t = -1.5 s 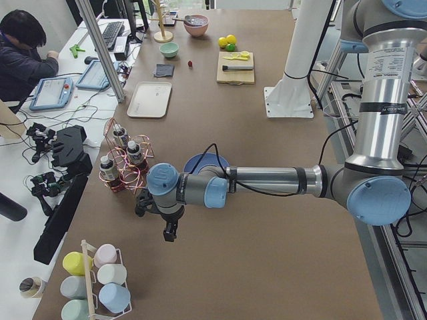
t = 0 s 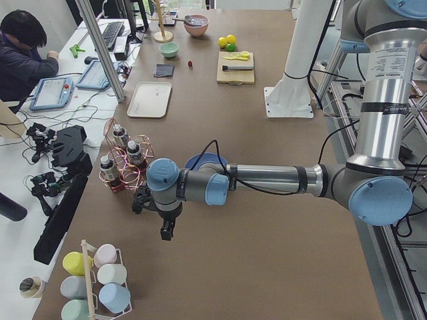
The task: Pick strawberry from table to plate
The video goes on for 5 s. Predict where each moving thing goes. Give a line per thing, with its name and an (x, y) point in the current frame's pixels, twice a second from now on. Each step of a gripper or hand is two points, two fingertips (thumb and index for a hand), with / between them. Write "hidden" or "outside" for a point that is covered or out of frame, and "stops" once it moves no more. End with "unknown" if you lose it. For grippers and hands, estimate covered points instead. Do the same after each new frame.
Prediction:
blue plate: (207, 169) (207, 169) (207, 169) (207, 169) (207, 169) (207, 169) (207, 169) (207, 169) (206, 164) (203, 152) (197, 126)
human hand on the left: outside outside outside (6, 44)/(3, 39) (7, 45)/(4, 39) (8, 46)/(5, 40) (6, 45)/(4, 39) (3, 43)/(1, 37) (3, 41)/(1, 35) (4, 39)/(1, 32) (7, 38)/(3, 30)
robot's left gripper: (170, 236)/(176, 212) (159, 234)/(167, 211) (161, 229)/(170, 206) (158, 220)/(167, 197) (163, 214)/(170, 192) (175, 205)/(180, 185) (184, 202)/(189, 184) (192, 199)/(196, 182) (196, 191)/(197, 185) (196, 173)/(196, 172) (190, 144)/(190, 143)
robot's right gripper: (207, 14)/(207, 9) (207, 14)/(208, 9) (207, 13)/(208, 9) (203, 9)/(203, 4) (200, 8)/(199, 2) (199, 16)/(199, 10) (200, 21)/(200, 15) stops

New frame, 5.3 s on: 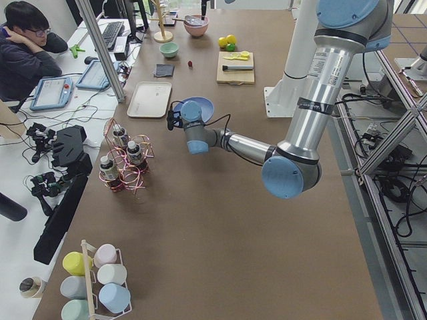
blue plate: (193, 111) (196, 103) (197, 96) stops
human hand on the left: (9, 37)/(5, 28) (8, 39)/(4, 30) (8, 41)/(3, 33) (13, 41)/(7, 35) (16, 41)/(10, 38) (17, 41)/(12, 40) (19, 41)/(15, 40) stops
robot's left gripper: (190, 129)/(190, 128) (196, 110)/(196, 109) (195, 108)/(196, 107) (194, 111)/(194, 103) (180, 126)/(183, 111) (167, 153)/(175, 137) (162, 171)/(172, 153) stops
robot's right gripper: (202, 24)/(201, 17) (202, 24)/(202, 17) (201, 24)/(201, 18) (201, 24)/(200, 18) (197, 27)/(197, 21) (195, 37)/(195, 30) (194, 46)/(195, 39) (189, 59)/(191, 52) (186, 66)/(188, 60) (188, 69)/(190, 63) (189, 69)/(190, 64)

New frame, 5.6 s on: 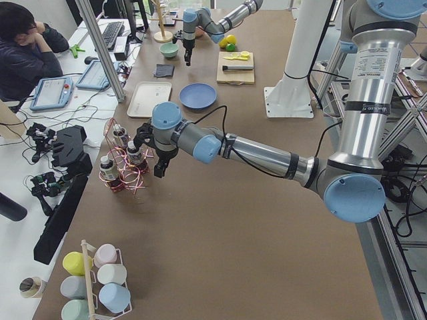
red strawberry: (188, 63) (190, 71) (191, 79) (195, 86) (198, 92) (201, 95) stops
robot's left gripper: (162, 175)/(172, 156) (162, 183)/(170, 163) (172, 212)/(180, 190) (184, 223)/(189, 199) (190, 227)/(194, 203) (191, 229)/(195, 204) (195, 232)/(199, 207) (201, 243)/(204, 218) (200, 245)/(204, 220) (196, 241)/(200, 216) (195, 239)/(199, 215)
robot's right gripper: (187, 68)/(188, 66) (185, 73)/(186, 71) (189, 84)/(191, 81) (196, 93)/(198, 90) (199, 97)/(201, 94) (200, 98)/(201, 95) (198, 99)/(202, 92) (191, 89)/(195, 82) (188, 61)/(191, 54) (192, 36)/(193, 29) (202, 20)/(201, 13)

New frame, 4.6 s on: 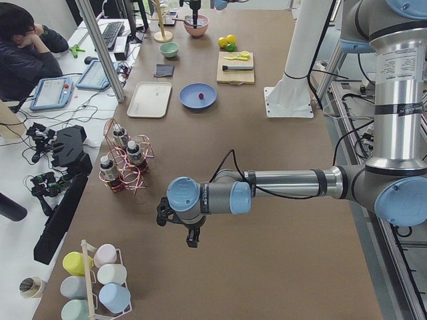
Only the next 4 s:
robot's right gripper: (194, 32)/(194, 25) (204, 18)/(203, 11) (214, 12)/(212, 5) (218, 12)/(217, 6) stops

